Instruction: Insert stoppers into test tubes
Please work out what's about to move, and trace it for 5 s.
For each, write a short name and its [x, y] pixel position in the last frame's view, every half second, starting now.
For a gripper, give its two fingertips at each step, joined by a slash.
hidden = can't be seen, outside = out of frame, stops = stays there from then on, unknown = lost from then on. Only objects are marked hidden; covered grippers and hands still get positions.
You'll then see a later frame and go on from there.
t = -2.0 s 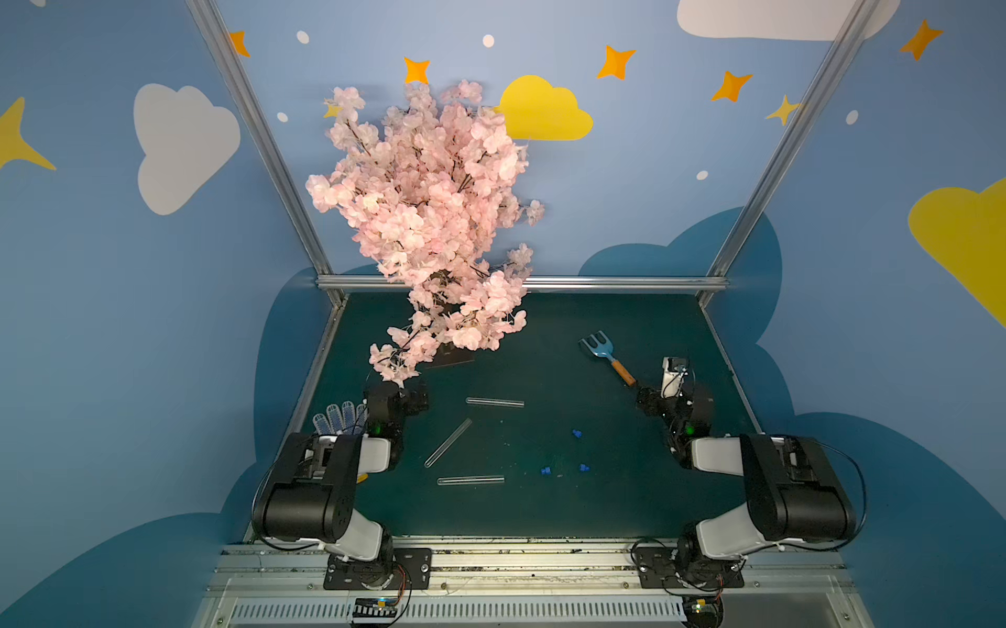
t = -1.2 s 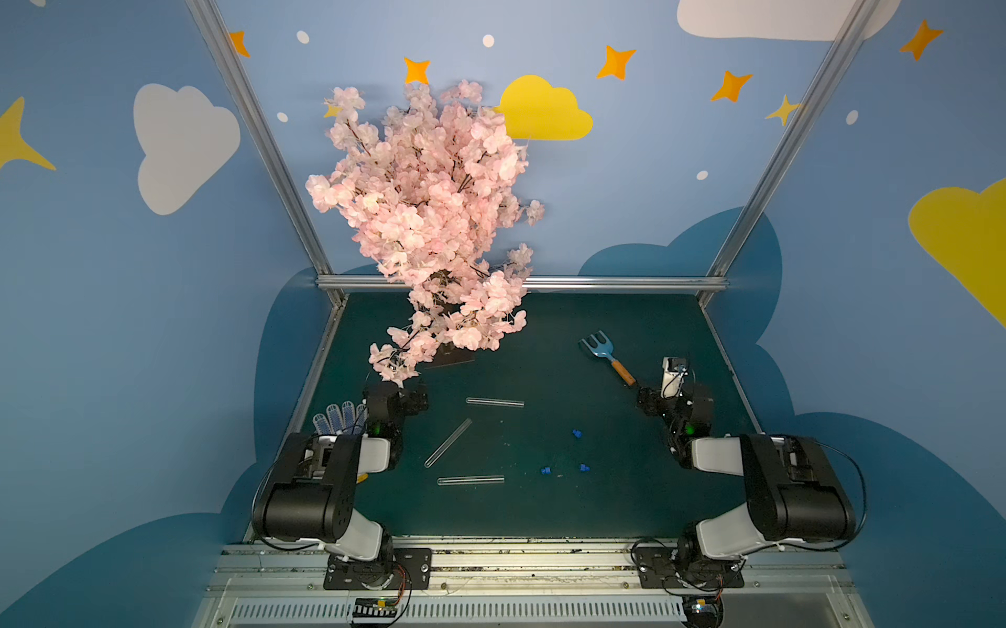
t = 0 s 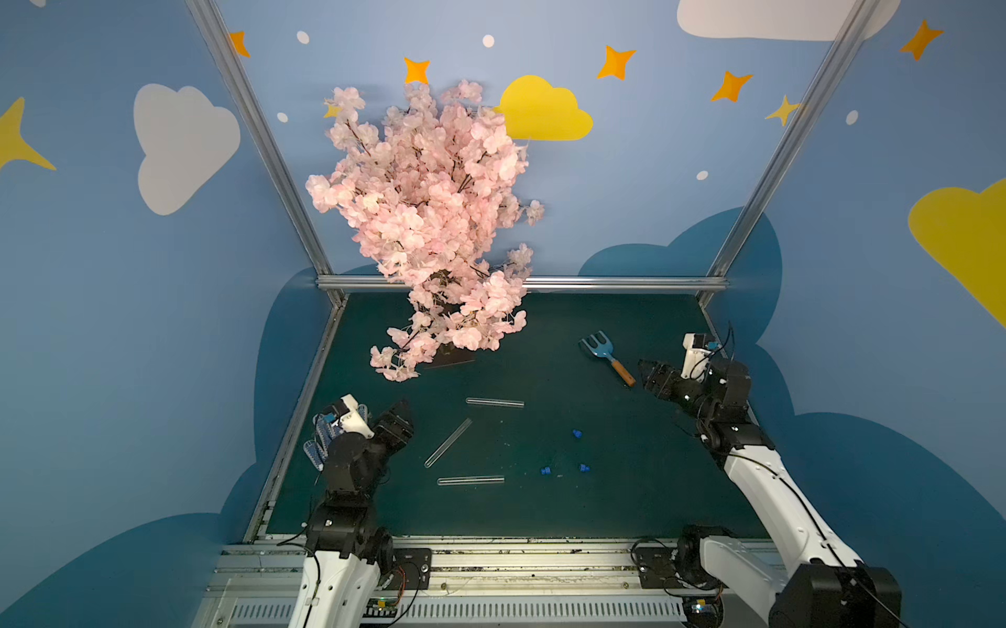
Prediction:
clear test tube: [472, 480] [472, 480] [472, 480] [472, 480] [472, 480] [472, 480] [472, 480] [477, 473] [487, 461] [496, 448] [500, 445]
left gripper: [404, 403]/[413, 422] [480, 430]/[475, 450] [500, 425]/[494, 447] [489, 440]/[484, 461] [473, 462]/[469, 483] [460, 475]/[458, 494] [461, 475]/[460, 490] [467, 468]/[468, 481] [476, 457]/[477, 469] [484, 446]/[486, 458] [486, 444]/[488, 455]
right gripper: [641, 363]/[641, 383] [637, 355]/[636, 375] [591, 372]/[587, 387] [577, 392]/[575, 405] [572, 410]/[574, 423] [572, 418]/[577, 430] [575, 416]/[582, 429] [572, 419]/[578, 433] [565, 425]/[569, 439] [558, 432]/[560, 446] [546, 429]/[549, 444]

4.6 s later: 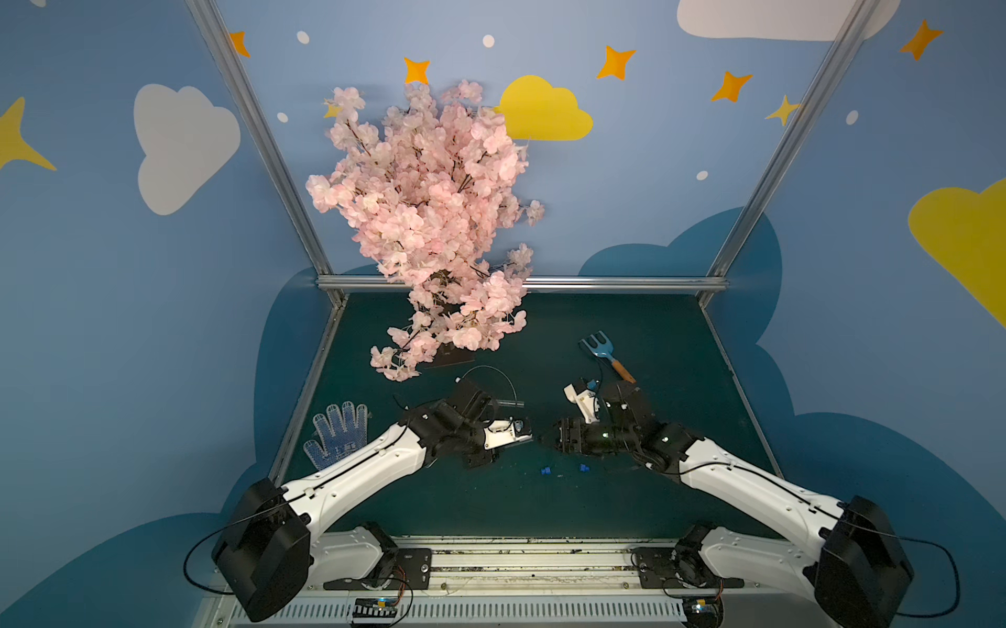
clear test tube: [498, 446] [501, 445] [503, 444] [503, 444] [503, 444] [498, 447] [497, 446] [495, 445] [490, 440] [479, 435] [482, 437]
left gripper: [486, 444]/[487, 455] [487, 444]/[488, 455] [487, 443]/[489, 454] [488, 443]/[489, 454] [489, 443]/[490, 454] [484, 446]/[486, 457] [483, 446]/[484, 457] [481, 445]/[483, 456] [477, 441]/[480, 451] stops
right gripper: [556, 433]/[558, 447] [544, 428]/[546, 443] [531, 422]/[534, 438] [530, 422]/[533, 438] [528, 422]/[531, 438] [527, 422]/[530, 438] [527, 421]/[530, 436] [531, 415]/[534, 430] [553, 399]/[556, 412] [565, 421]/[574, 435] [545, 420]/[552, 433]

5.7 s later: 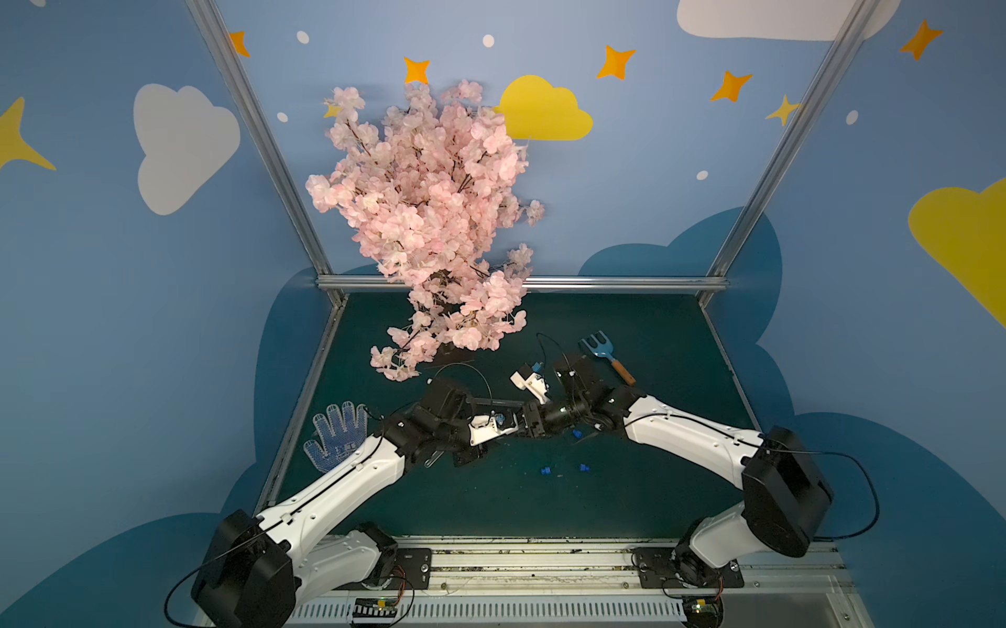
clear test tube: [487, 440] [486, 438] [484, 438] [483, 438] [482, 438] [471, 433] stops
left gripper: [473, 441]/[476, 451] [472, 441]/[475, 451] [469, 441]/[472, 451] [467, 441]/[470, 451] [466, 441]/[470, 451] [457, 439]/[461, 448] stops
right gripper: [517, 419]/[522, 432] [516, 419]/[521, 432] [517, 417]/[521, 430] [517, 416]/[522, 429] [519, 414]/[523, 425] [562, 448]/[571, 460] [565, 467]/[567, 479] [558, 468]/[559, 481] [551, 467]/[553, 479] stops

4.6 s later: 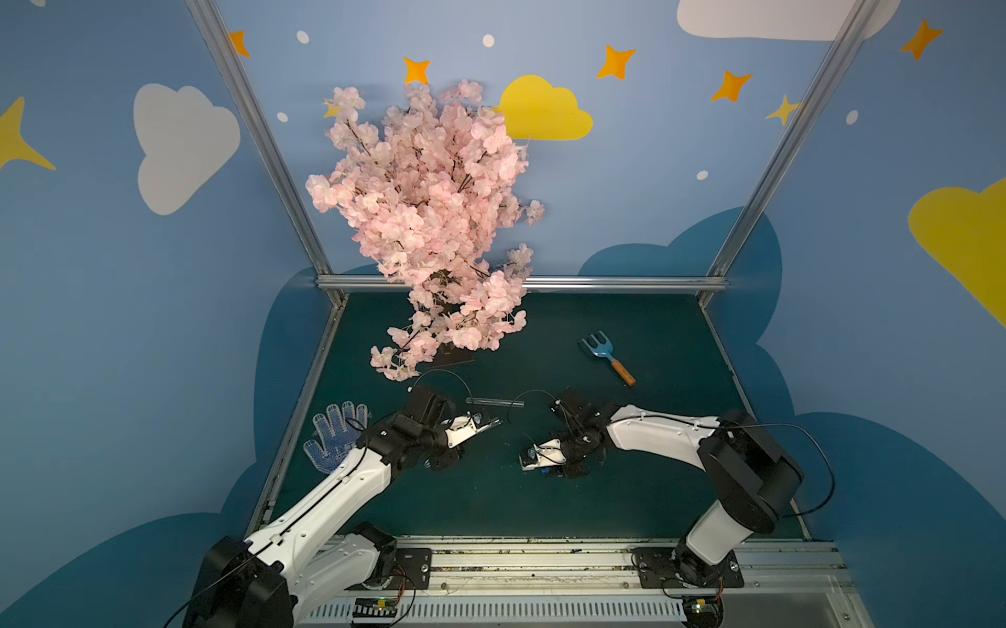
clear test tube: [470, 435] [470, 435] [470, 435] [473, 441] [483, 453] [493, 456] [497, 453] stops
small blue stopper: [545, 471] [545, 471] [545, 471] [544, 467] [543, 459] [538, 455] [536, 452] [538, 451] [539, 451] [542, 452] hidden
left gripper: [451, 441]/[456, 451] [451, 441]/[456, 451] [451, 441]/[456, 451] [453, 446]/[457, 455] [463, 454]/[464, 464] [474, 455]/[474, 466] [479, 452]/[478, 463] stops
right gripper: [544, 465]/[547, 477] [544, 466]/[547, 476] [544, 466]/[547, 476] [544, 463]/[547, 472] [543, 454]/[545, 464] stops

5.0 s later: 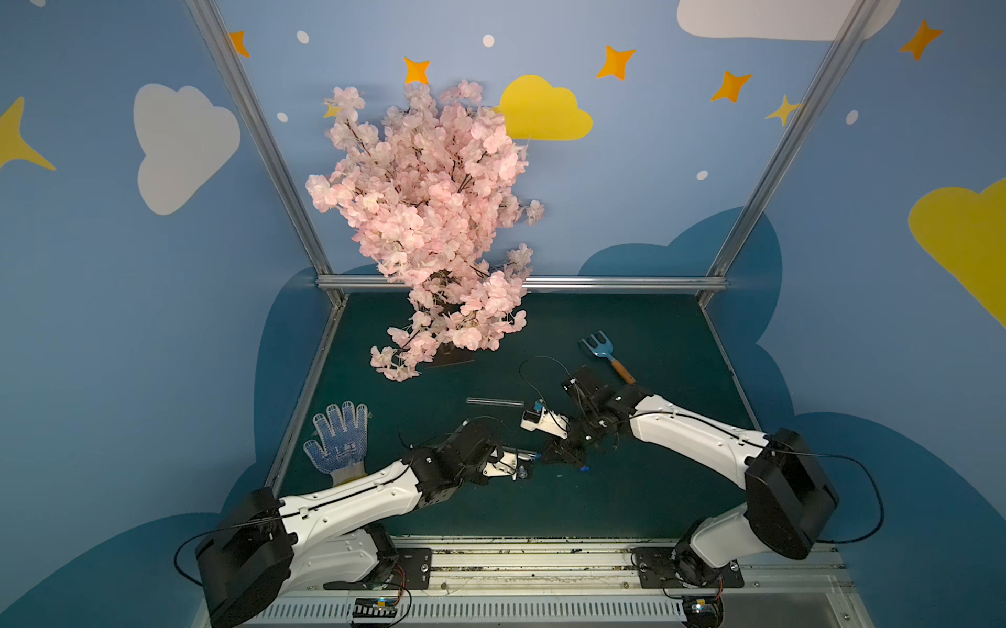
small blue stopper: hidden hidden hidden hidden hidden hidden hidden hidden [553, 474] [545, 468] [547, 444]
right gripper: [544, 449]/[545, 458] [544, 451]/[545, 460] [542, 451]/[544, 460] [539, 452]/[540, 462] [535, 455]/[537, 464] [534, 454]/[535, 464] [532, 455]/[533, 465] [529, 454]/[531, 465] [519, 442]/[524, 454] [540, 423]/[548, 435] [572, 409]/[580, 423]

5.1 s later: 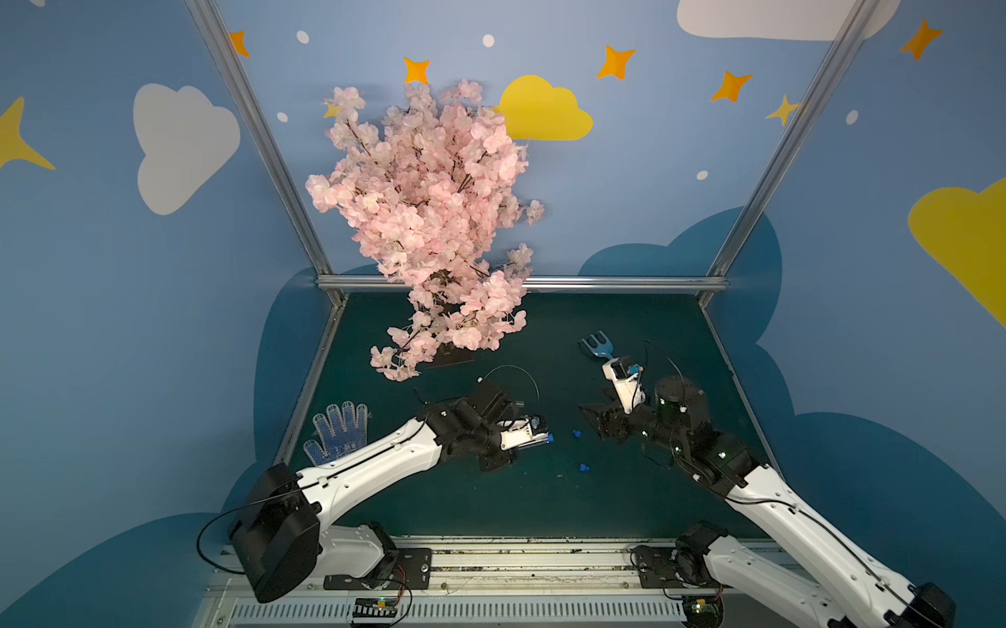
clear test tube: [517, 446] [546, 413] [555, 389] stops
small blue stopper: [549, 438] [575, 409] [583, 388] [581, 394] stops
left gripper: [500, 447]/[503, 457] [533, 412]/[534, 422] [542, 386]/[542, 396] [543, 385]/[543, 396] [544, 386]/[544, 399] [549, 385]/[548, 401] [526, 401]/[529, 416] [488, 425]/[498, 437] [448, 441]/[464, 451] [437, 444]/[451, 454] [435, 443]/[450, 452]
right gripper: [578, 407]/[586, 421] [595, 408]/[603, 423] [600, 409]/[607, 425] stops

